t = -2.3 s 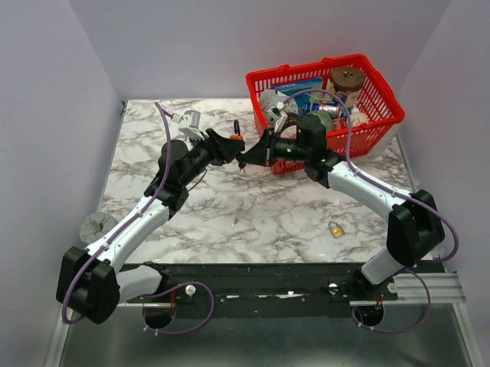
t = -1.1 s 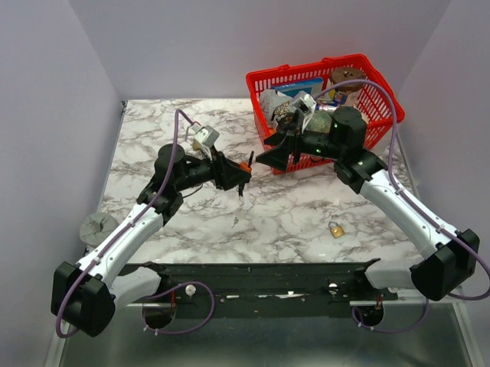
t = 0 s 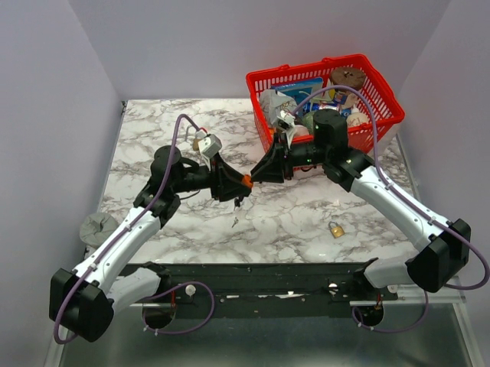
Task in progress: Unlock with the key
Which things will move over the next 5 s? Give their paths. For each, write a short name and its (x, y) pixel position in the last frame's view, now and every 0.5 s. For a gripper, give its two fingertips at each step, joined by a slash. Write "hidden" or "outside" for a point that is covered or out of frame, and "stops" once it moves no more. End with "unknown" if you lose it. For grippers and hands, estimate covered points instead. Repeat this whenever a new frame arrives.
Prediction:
orange padlock with black shackle: (248, 180) (242, 175) (238, 176) (236, 177) (234, 179) (227, 188) (213, 193) (200, 195) (197, 184) (196, 173) (196, 171)
black-headed keys: (237, 203) hidden hidden (222, 199) hidden (216, 211) (207, 213) (198, 214) (195, 203) (195, 189) (195, 188)
robot's left gripper: (248, 179)/(251, 188) (238, 172)/(246, 181) (232, 172)/(242, 180) (229, 175)/(239, 183) (225, 174)/(236, 181) (220, 193)/(230, 197) (205, 207)/(217, 208) (195, 198)/(206, 198) (190, 187)/(201, 187) (189, 175)/(199, 174) (189, 175)/(199, 174)
robot's right gripper: (251, 179)/(251, 174) (248, 171)/(248, 171) (244, 170)/(244, 170) (242, 170)/(249, 165) (242, 167)/(253, 159) (250, 169)/(263, 157) (259, 171)/(272, 160) (264, 175)/(276, 162) stops

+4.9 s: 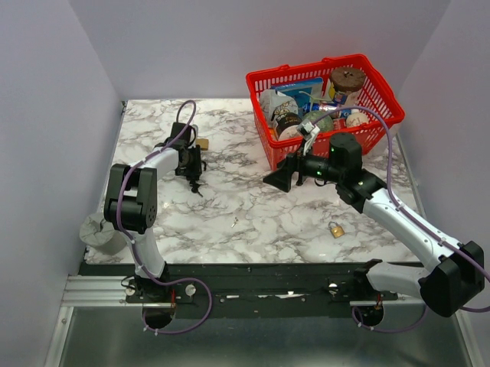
robot's left gripper: (188, 174)/(199, 173) (189, 177)/(200, 177) (189, 179)/(200, 179) (184, 181)/(203, 181) (174, 154)/(199, 153) (173, 146)/(199, 146) (177, 146)/(202, 146) (179, 148)/(204, 147) stops
robot's right gripper: (264, 178)/(277, 166) (264, 178)/(277, 166) (265, 178)/(277, 166) (264, 178)/(277, 166) (266, 175)/(280, 164) (251, 195)/(263, 185) (234, 212)/(244, 203) (233, 218)/(240, 211) (232, 217)/(238, 212) (234, 218)/(237, 215) (236, 216)/(236, 216)

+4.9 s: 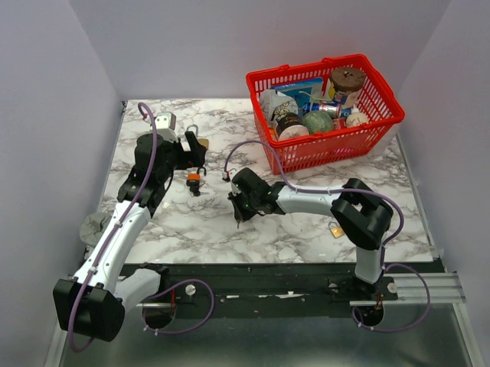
small silver key: (238, 224) (243, 207) (256, 187) (260, 183) (259, 183) (259, 183) (262, 186) (262, 191) (262, 195) stops
robot's left gripper: (180, 148)/(205, 147) (189, 150)/(212, 150) (225, 158)/(243, 167) (245, 176)/(257, 184) (253, 182)/(260, 185) (260, 186)/(260, 186) (262, 188)/(262, 188) (262, 195)/(262, 195) (262, 197)/(262, 197) stops
robot's right gripper: (235, 217)/(235, 217) (238, 204)/(238, 204) (255, 180)/(255, 180) (259, 174)/(259, 174) (258, 177)/(258, 177) (257, 176)/(257, 176) (261, 177)/(261, 177) (265, 183)/(269, 180) (264, 194)/(267, 189) (263, 194)/(264, 192) (262, 195)/(263, 195)

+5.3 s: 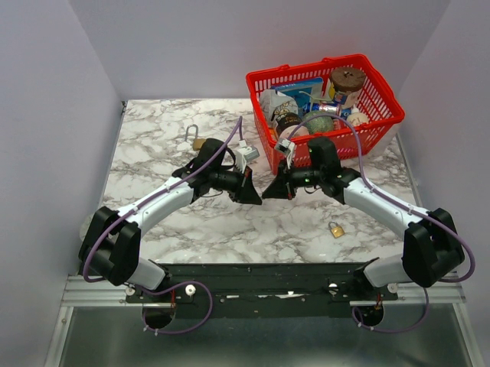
small silver key: (262, 200) (263, 198) (263, 194) (264, 190) (264, 185) (263, 183) (263, 187) (262, 203) (260, 216) stops
robot's left gripper: (263, 202)/(263, 202) (259, 198)/(266, 205) (255, 191)/(265, 201) (255, 182)/(264, 189) (264, 181)/(269, 186) (264, 185)/(267, 188) (265, 188)/(265, 188) (265, 199)/(265, 199) (259, 221)/(259, 221) stops
robot's right gripper: (262, 196)/(262, 196) (263, 196)/(263, 196) (265, 191)/(265, 191) (266, 183)/(266, 183) (265, 180)/(265, 180) (265, 179)/(265, 179) (265, 179)/(265, 179) (269, 188)/(271, 184) (263, 205)/(264, 201) (260, 213)/(261, 209) (259, 216)/(260, 213)

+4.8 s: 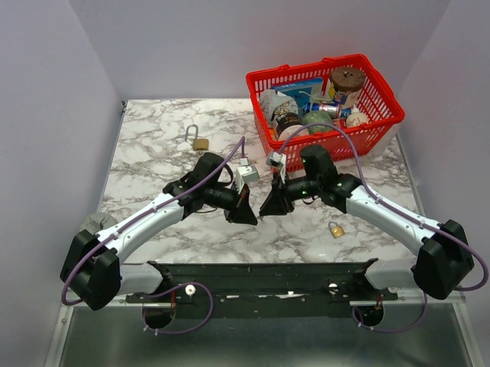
small silver key: (260, 219) (258, 216) (256, 213) (253, 207) (250, 199) (248, 194) (250, 196) (251, 201) hidden hidden hidden
robot's left gripper: (258, 222)/(258, 222) (258, 222)/(258, 222) (251, 207)/(259, 221) (240, 190)/(251, 200) (243, 183)/(251, 190) (247, 187)/(248, 188) (247, 189)/(247, 189) (252, 196)/(252, 196) (253, 198)/(253, 198) stops
robot's right gripper: (259, 214)/(260, 210) (259, 216)/(259, 216) (257, 212)/(257, 212) (252, 203)/(252, 203) (249, 194)/(249, 194) (248, 190)/(248, 190) (249, 192)/(249, 192) (253, 200)/(254, 193) (251, 208)/(252, 200) (250, 206)/(251, 202) (250, 208)/(250, 208)

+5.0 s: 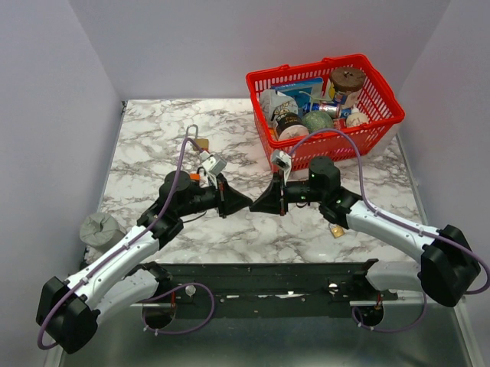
small silver key: hidden hidden (276, 186) (322, 164) (344, 157) stops
small brass padlock: (336, 229) (336, 229) (336, 229) (336, 229) (336, 229) hidden hidden hidden hidden hidden (269, 216)
robot's left gripper: (253, 201)/(253, 201) (243, 187)/(256, 197) (258, 188)/(272, 195) (295, 207)/(311, 216) (330, 219)/(341, 233) (338, 221)/(345, 233) (331, 228)/(339, 242) (328, 225)/(336, 237) (296, 224)/(304, 235) (273, 209)/(283, 218) (278, 201)/(289, 211)
robot's right gripper: (250, 208)/(250, 208) (257, 197)/(257, 197) (277, 187)/(277, 187) (326, 164)/(326, 164) (341, 161)/(341, 161) (346, 161)/(346, 161) stops

